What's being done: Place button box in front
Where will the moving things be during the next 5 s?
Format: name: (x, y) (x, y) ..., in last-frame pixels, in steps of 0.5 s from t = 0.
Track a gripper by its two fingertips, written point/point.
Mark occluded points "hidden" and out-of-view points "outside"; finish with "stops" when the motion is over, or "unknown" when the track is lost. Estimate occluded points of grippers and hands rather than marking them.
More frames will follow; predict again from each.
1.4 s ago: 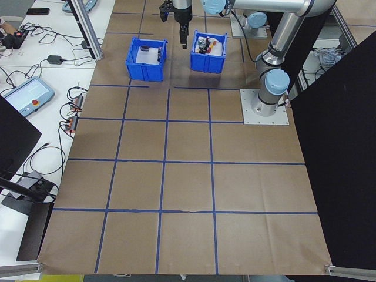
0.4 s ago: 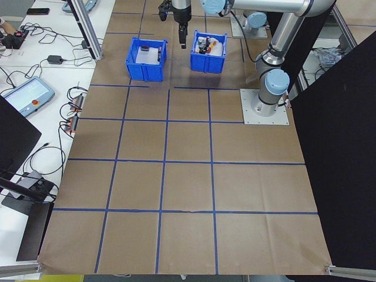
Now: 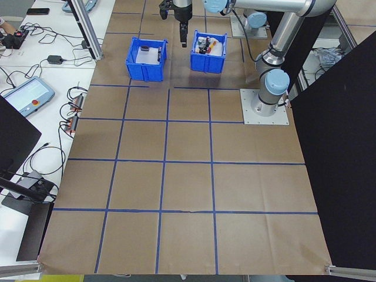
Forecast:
right gripper: (184, 47)/(183, 42) (192, 46)/(197, 45) (201, 46)/(210, 48) (209, 45)/(224, 50) (218, 47)/(235, 51) (218, 48)/(236, 50) (219, 49)/(237, 49) (217, 48)/(233, 48) (216, 49)/(231, 49) (217, 49)/(228, 49) (219, 50)/(226, 50)
left gripper: outside outside outside outside (151, 6)/(165, 11) (153, 26)/(169, 29) (155, 46)/(172, 47) (157, 54)/(173, 55) (157, 56)/(170, 57) (157, 57)/(166, 57) (156, 53)/(162, 54)

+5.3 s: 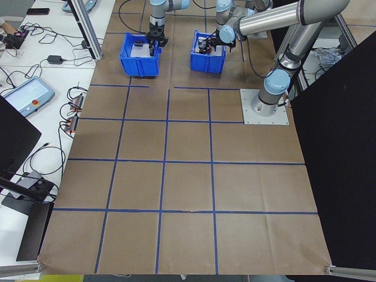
blue bin of buttons: (209, 52) (207, 52) (200, 49) (191, 50) (183, 52) (166, 49) (149, 45) (134, 43) (136, 47) (139, 52) (142, 55)
blue bin with black parts: (140, 55) (138, 37) (142, 10) (156, 5) (171, 1) (176, 2) (180, 3) (185, 4) (188, 5) (191, 6) (194, 9)
right gripper: (221, 51)/(224, 51) (221, 51)/(224, 51) (216, 49)/(219, 49) (208, 49)/(211, 50) (201, 50)/(204, 51) (182, 46)/(185, 47) (163, 42)/(166, 43) (146, 38)/(149, 39) (145, 39)/(153, 41) (144, 39)/(157, 43) (147, 39)/(162, 44)
left gripper: (155, 51)/(159, 51) (151, 31)/(155, 31) (152, 2)/(155, 2) outside outside outside outside outside outside outside (205, 7)/(208, 7)

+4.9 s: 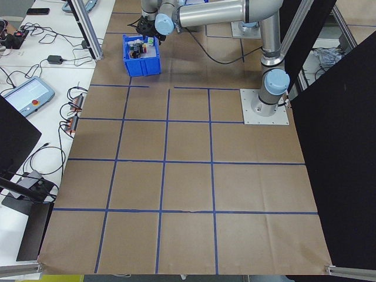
blue bin with black parts: (194, 7) (194, 16) (193, 25) (193, 35) (193, 46) (193, 47) stops
right gripper: (144, 39)/(160, 44) (158, 35)/(170, 42) (171, 34)/(179, 41) (183, 38)/(187, 39) (195, 43)/(195, 38) stops
left gripper: (205, 6)/(208, 6) (205, 11)/(208, 11) (206, 18)/(209, 18) (206, 30)/(209, 30) (206, 41)/(210, 41) (204, 38)/(210, 39) (202, 36)/(211, 36) (200, 33)/(211, 33) outside outside outside

